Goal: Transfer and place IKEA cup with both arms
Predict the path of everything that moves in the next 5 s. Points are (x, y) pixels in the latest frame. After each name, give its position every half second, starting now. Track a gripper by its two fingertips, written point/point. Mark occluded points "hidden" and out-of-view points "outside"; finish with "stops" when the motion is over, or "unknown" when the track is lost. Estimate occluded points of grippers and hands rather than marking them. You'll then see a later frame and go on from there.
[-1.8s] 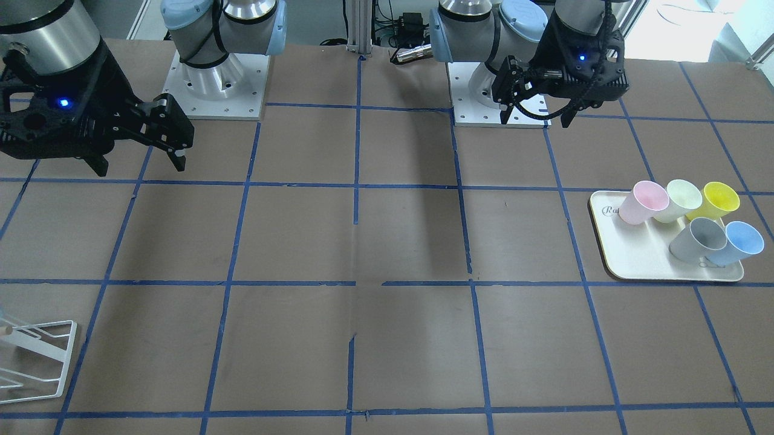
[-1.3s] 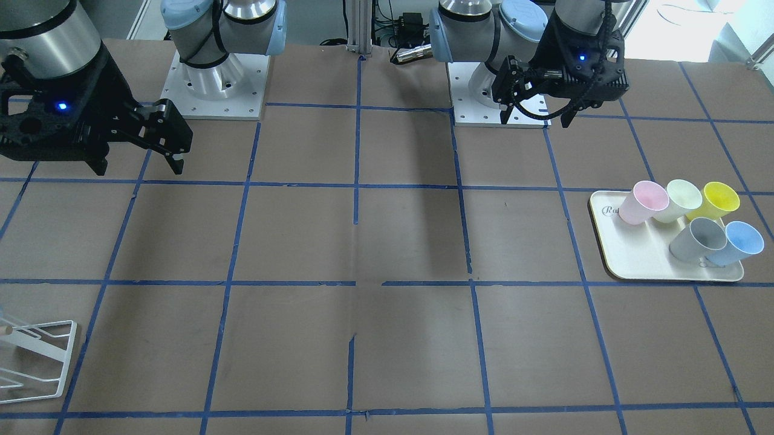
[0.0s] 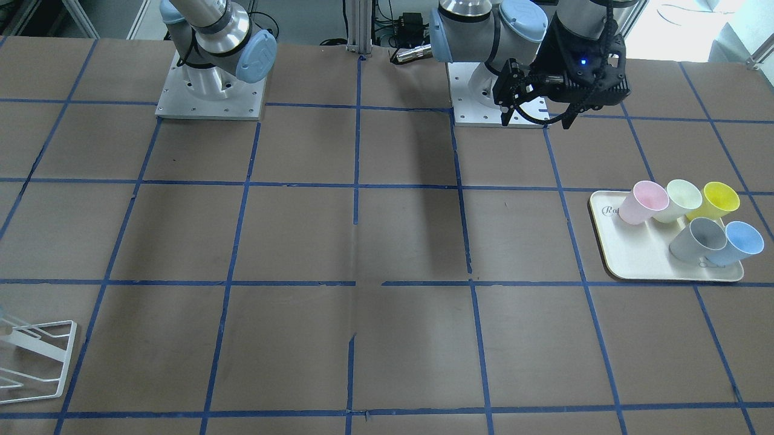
light blue IKEA cup: hidden hidden hidden hidden hidden hidden hidden hidden hidden (52, 187) (170, 152)
robot's left gripper: (561, 126)/(506, 123) (559, 130)/(504, 127) (557, 132)/(503, 129) (532, 142)/(481, 133) (495, 152)/(455, 134) (447, 152)/(421, 125) (419, 150)/(409, 117) (404, 143)/(408, 106) (398, 140)/(410, 99) (399, 135)/(417, 91) (390, 131)/(404, 81)
robot's right gripper: outside outside outside outside outside outside outside outside outside (29, 171)/outside (166, 123)/(144, 140)

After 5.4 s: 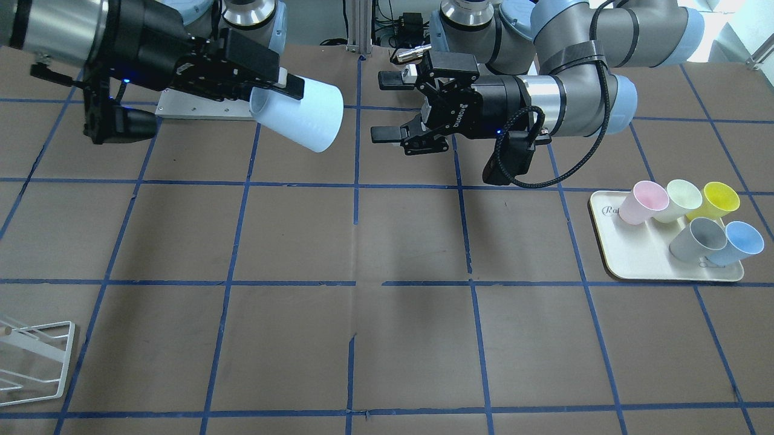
light blue IKEA cup: (298, 114) (314, 108) (330, 103) (331, 99) (334, 89) (340, 70) (359, 80) (382, 103) (413, 129) (475, 166) (535, 186)
robot's left gripper: (370, 131)/(378, 81) (363, 125)/(375, 76) (357, 103)/(377, 52) (333, 76)/(358, 23) (328, 63)/(349, 23) (329, 50)/(336, 37) (334, 43)/(336, 39) (348, 53)/(349, 50) (407, 127)/(407, 126) (461, 174)/(460, 174) (514, 184)/(513, 184)
robot's right gripper: (297, 90)/(269, 98) (334, 77)/(305, 82) (332, 80)/(304, 85) (334, 74)/(306, 80) (333, 75)/(303, 81) (329, 75)/(292, 82) (318, 83)/(275, 90) (245, 148)/(202, 147) (136, 172)/(85, 176) (72, 150)/outside (147, 172)/(75, 161)

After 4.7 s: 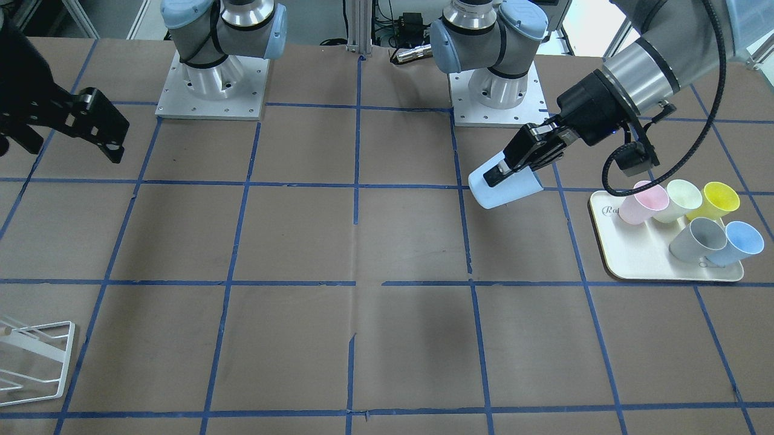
light blue IKEA cup: (504, 184) (564, 188) (623, 193) (660, 209) (671, 233) (667, 245) (662, 249) stops
robot's left gripper: (485, 183)/(484, 183) (549, 180)/(547, 180) (606, 180)/(604, 180) (644, 206)/(642, 205) (651, 230)/(649, 230) (654, 246)/(652, 245) (647, 251)/(645, 251) (641, 251)/(639, 250) (658, 243)/(625, 239) (682, 226)/(638, 222) (655, 211)/(605, 207)
robot's right gripper: (111, 155)/(36, 146) (189, 186)/(119, 175) (205, 198)/(139, 189) (204, 202)/(138, 197) (208, 201)/(142, 197) (208, 200)/(143, 196) (209, 199)/(143, 198) (208, 199)/(142, 201) (202, 196)/(136, 199) stops

